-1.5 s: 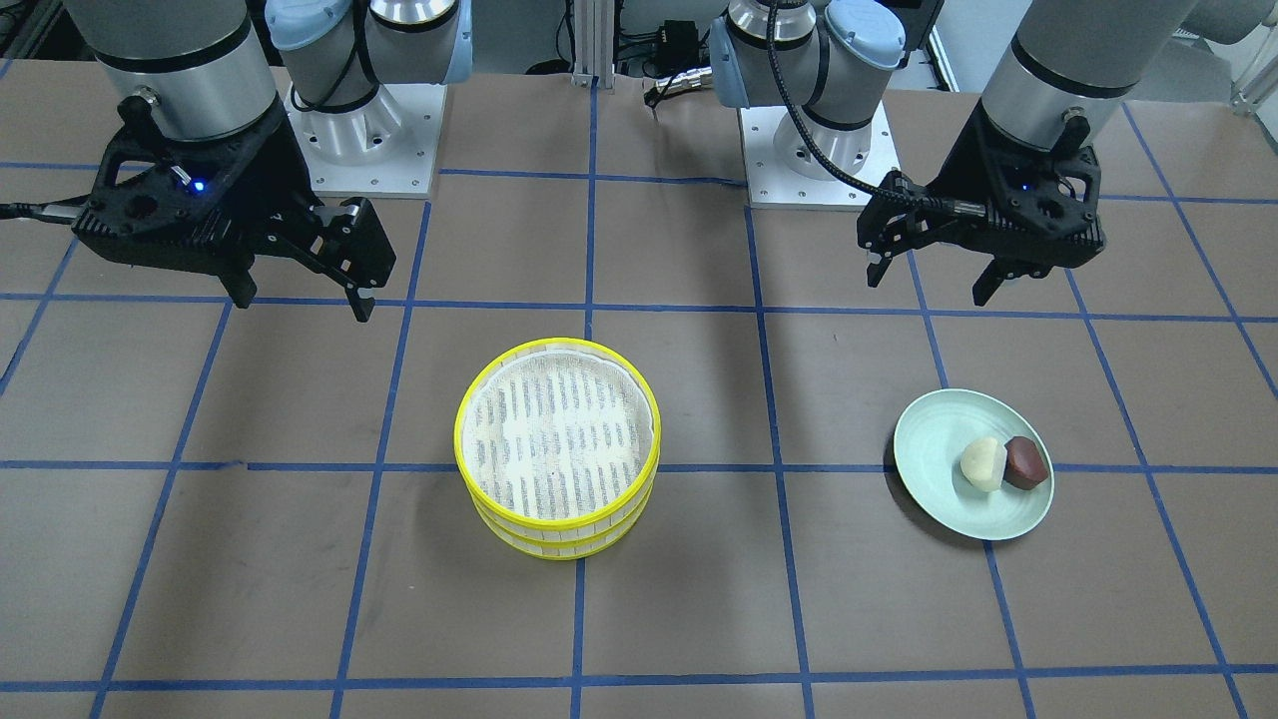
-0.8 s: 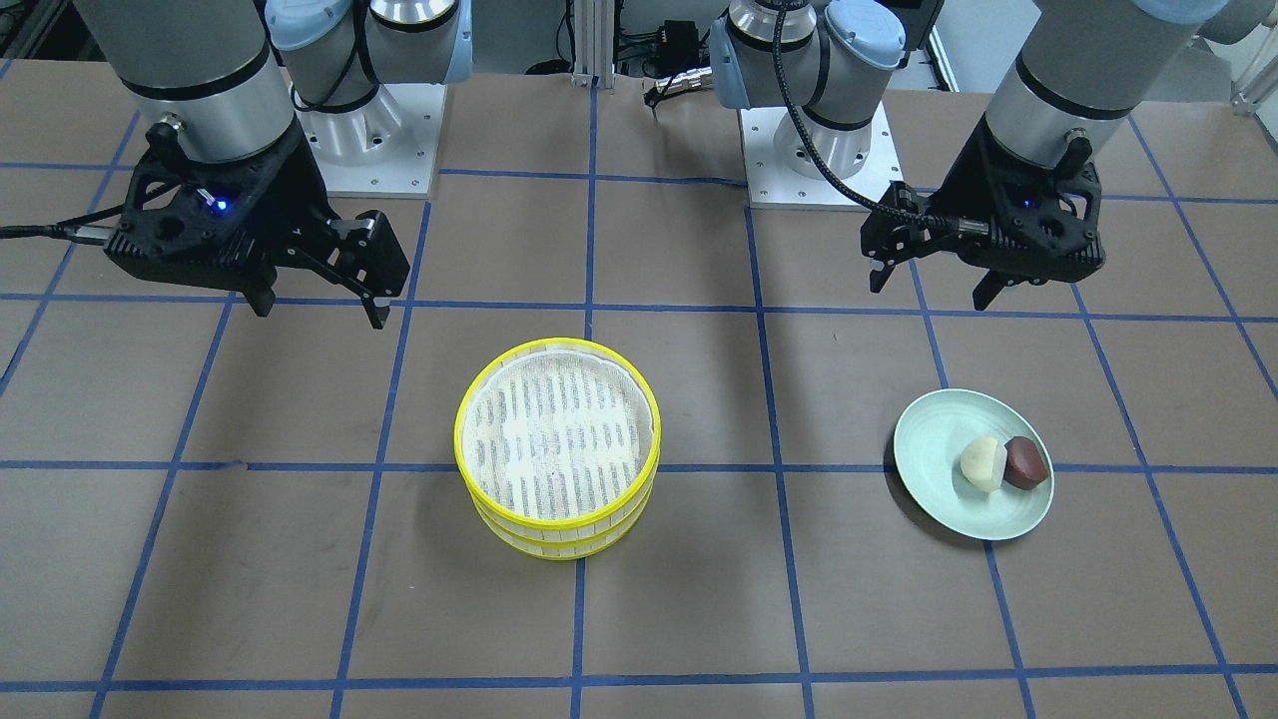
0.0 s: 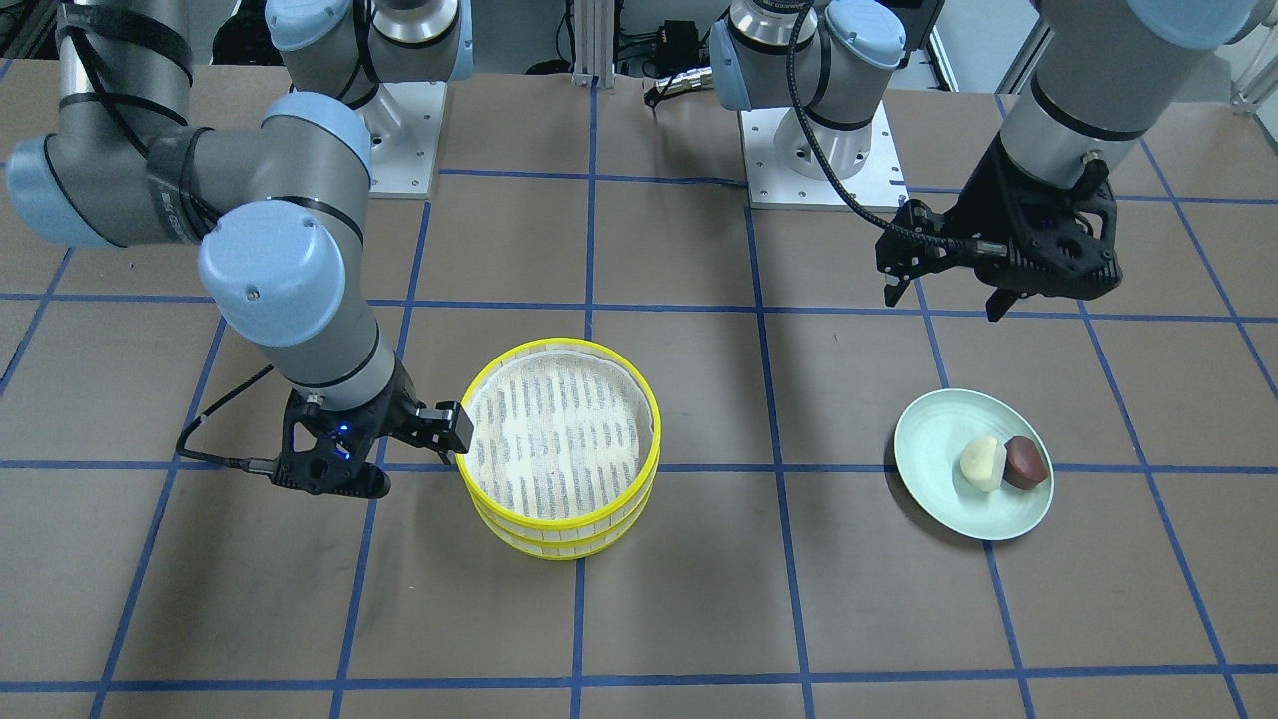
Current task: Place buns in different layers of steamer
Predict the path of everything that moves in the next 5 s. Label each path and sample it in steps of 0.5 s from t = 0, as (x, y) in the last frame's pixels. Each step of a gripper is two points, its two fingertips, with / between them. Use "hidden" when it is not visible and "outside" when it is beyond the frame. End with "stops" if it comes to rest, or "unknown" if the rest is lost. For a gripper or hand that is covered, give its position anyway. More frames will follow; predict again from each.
yellow-rimmed steamer layer: (557, 439) (555, 440) (554, 441) (553, 448) (517, 432) (420, 374) (388, 350) (385, 343) stops
white bun: (980, 463) (980, 463) (980, 463) (980, 463) (980, 463) hidden hidden hidden (871, 483) (786, 468) (693, 452)
robot's left gripper: (984, 319)/(891, 306) (1010, 359)/(919, 345) (1026, 426)/(941, 401) (1045, 478)/(971, 440) (1035, 486)/(969, 448) (1021, 487)/(964, 454) (998, 480)/(976, 466) (996, 480)/(990, 477) (895, 484)/(891, 483) (741, 483)/(736, 482) (610, 446)/(606, 445)
robot's right gripper: (452, 456)/(374, 447) (474, 455)/(412, 450) (468, 452)/(430, 449) (458, 444)/(450, 444) (423, 406)/(415, 405) (297, 347)/(288, 347) (269, 331)/(260, 330) (270, 329)/(261, 328) stops

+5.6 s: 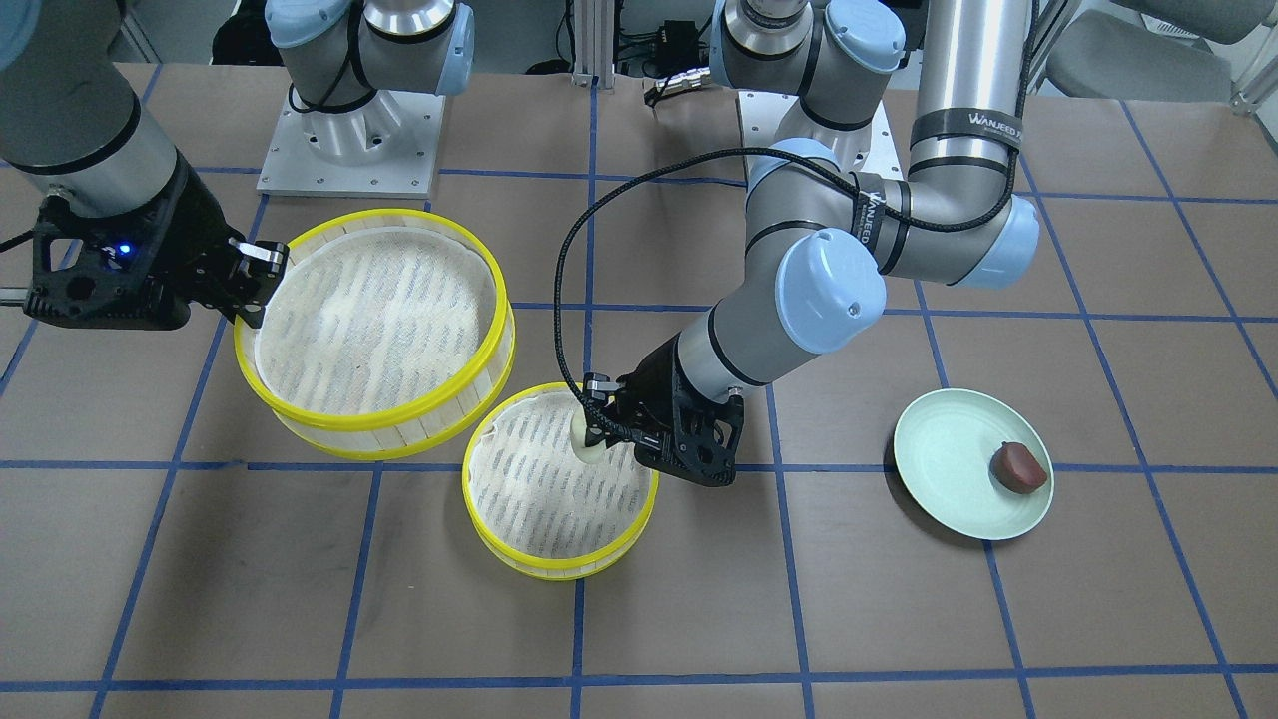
yellow-rimmed steamer layer: (375, 334) (363, 332) (393, 363) (429, 399) (520, 442) (560, 457) stops
white bun: (587, 433) (574, 480) (580, 487) (589, 489) hidden hidden hidden hidden hidden hidden hidden
brown bun: (1020, 467) (1020, 467) hidden hidden (1020, 467) (1020, 467) (1020, 467) (1020, 467) (1019, 471) (1017, 474) (936, 461)
robot's left gripper: (595, 449)/(577, 443) (639, 461)/(566, 439) (817, 488)/(739, 473) (1014, 485)/(933, 470) (1062, 474)/(986, 461) (1054, 473)/(982, 462) (1045, 476)/(978, 465) (1023, 477)/(995, 472) (1023, 477)/(1011, 476) (1025, 480)/(1017, 479) (968, 479)/(960, 478)
robot's right gripper: (242, 320)/(232, 319) (243, 319)/(233, 318) (261, 333)/(252, 333) (374, 421)/(365, 421) (451, 447)/(443, 447) (459, 447)/(451, 446) (458, 443)/(450, 442) (462, 442)/(454, 441) (463, 442)/(455, 441) (475, 439)/(431, 434) (457, 370)/(364, 360)

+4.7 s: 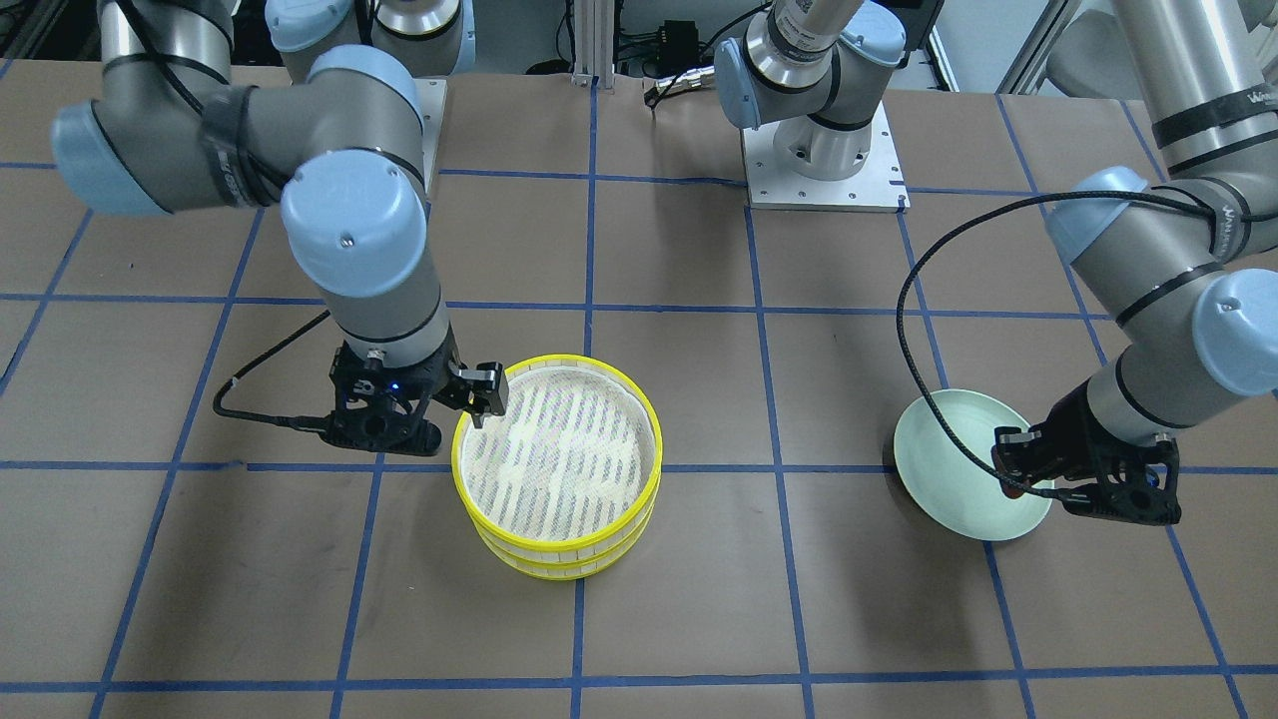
brown bun: (1016, 475) (863, 447) (709, 420) (621, 406) (587, 419) (529, 451) (495, 469) stops
robot's left gripper: (1017, 479)/(1009, 478) (885, 474)/(877, 474) (703, 437)/(695, 437) (612, 408)/(599, 406) (630, 406)/(562, 398) (714, 415)/(633, 412) (879, 388)/(787, 384) (964, 322)/(868, 323) (970, 304)/(875, 307) (934, 295)/(842, 288) (976, 295)/(880, 295)
robot's right gripper: (474, 420)/(401, 413) (438, 327)/(338, 318) (389, 306)/(283, 296) stops

